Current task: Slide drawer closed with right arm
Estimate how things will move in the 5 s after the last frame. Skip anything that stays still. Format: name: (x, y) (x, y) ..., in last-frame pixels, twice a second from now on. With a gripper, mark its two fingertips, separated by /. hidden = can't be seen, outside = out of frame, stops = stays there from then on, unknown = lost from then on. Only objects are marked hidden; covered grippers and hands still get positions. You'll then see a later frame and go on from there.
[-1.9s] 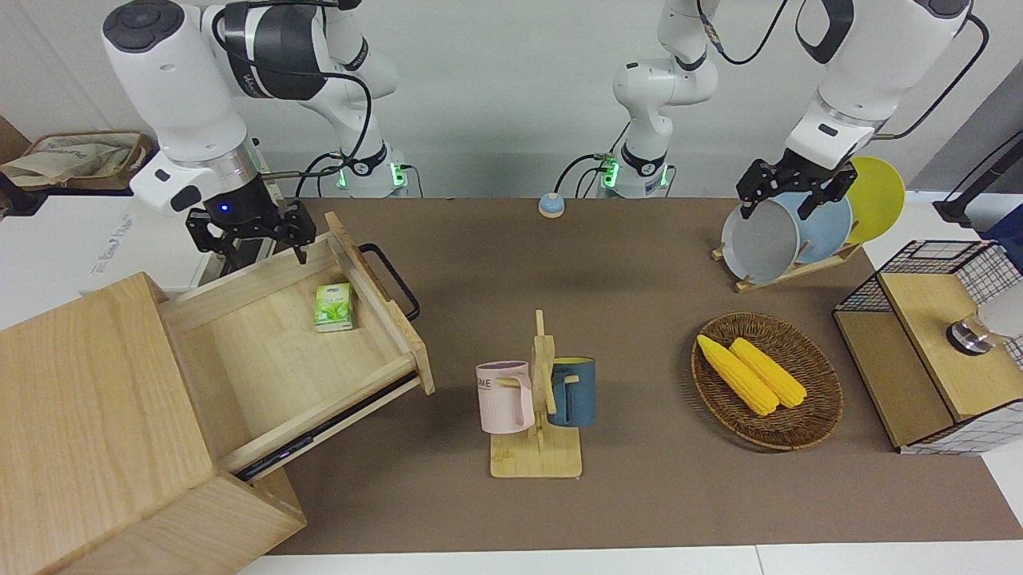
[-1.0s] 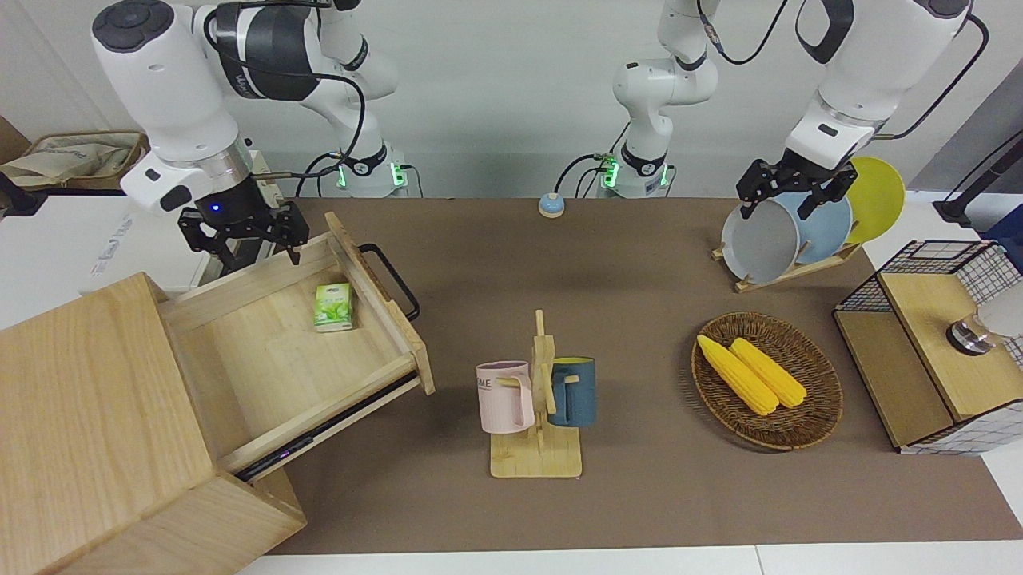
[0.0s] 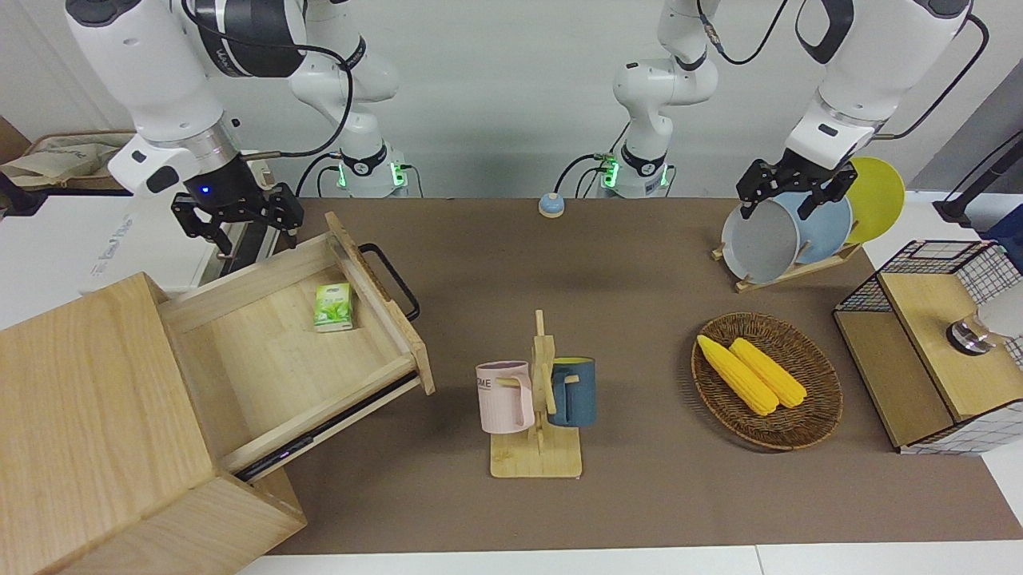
robot's right gripper: (231, 250)/(291, 244) (225, 218)/(286, 215) (235, 215)/(294, 213) (251, 224)/(308, 222) (265, 213)/(322, 209) (269, 209)/(318, 206) (291, 210)/(297, 209) (301, 197)/(301, 197) (352, 201)/(352, 201) (405, 206)/(406, 207) (428, 224)/(429, 224)

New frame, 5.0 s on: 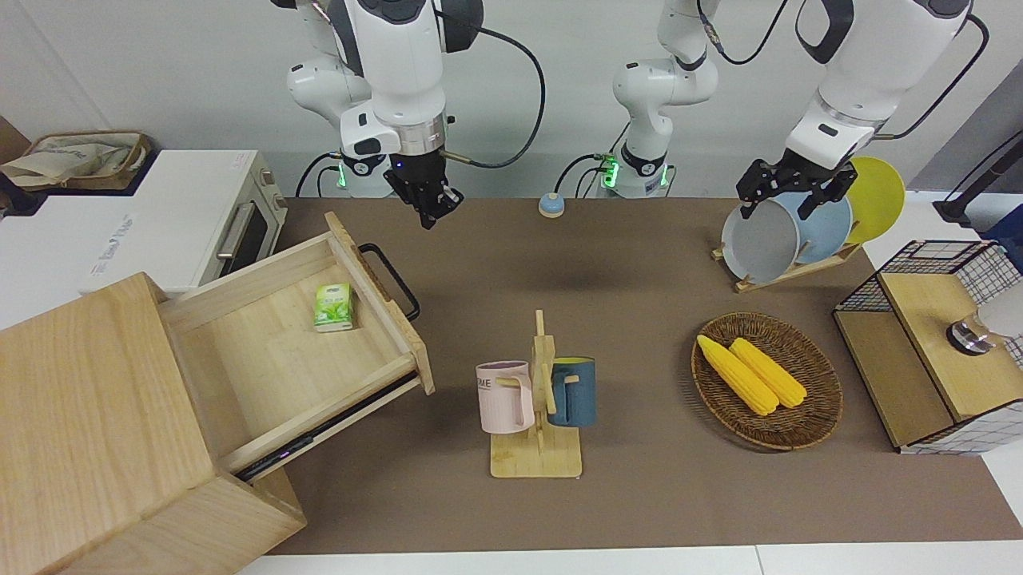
wooden drawer with black handle: (288, 351) (288, 351) (288, 351) (280, 355) (255, 368) (217, 390) (179, 412) (156, 425) (134, 437) (121, 444) (121, 444)
small green packet: (332, 307) (332, 307) (332, 307) (323, 311) (297, 323) (257, 343) (219, 363) hidden hidden hidden hidden
robot's right gripper: (428, 224)/(429, 224) (437, 253)/(437, 254) (433, 273)/(434, 274) (408, 294)/(408, 295) (383, 309)/(383, 309) (343, 319)/(343, 319) (304, 329)/(304, 329) (269, 333)/(269, 333) (245, 336)/(246, 336) (246, 336)/(246, 337) (271, 341)/(272, 341)

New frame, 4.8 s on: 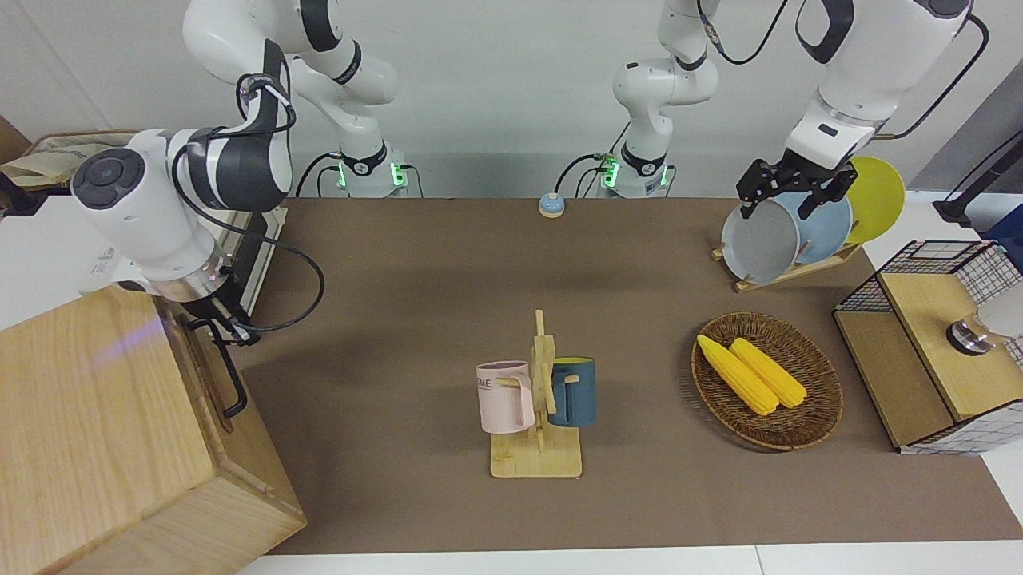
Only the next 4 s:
robot's right gripper: (254, 340)/(254, 341) (303, 326)/(303, 326) (327, 257)/(328, 257) (319, 215)/(319, 215) (309, 200)/(322, 200) (290, 197)/(346, 193) (284, 215)/(342, 209) (279, 232)/(337, 229) (283, 227)/(340, 225)

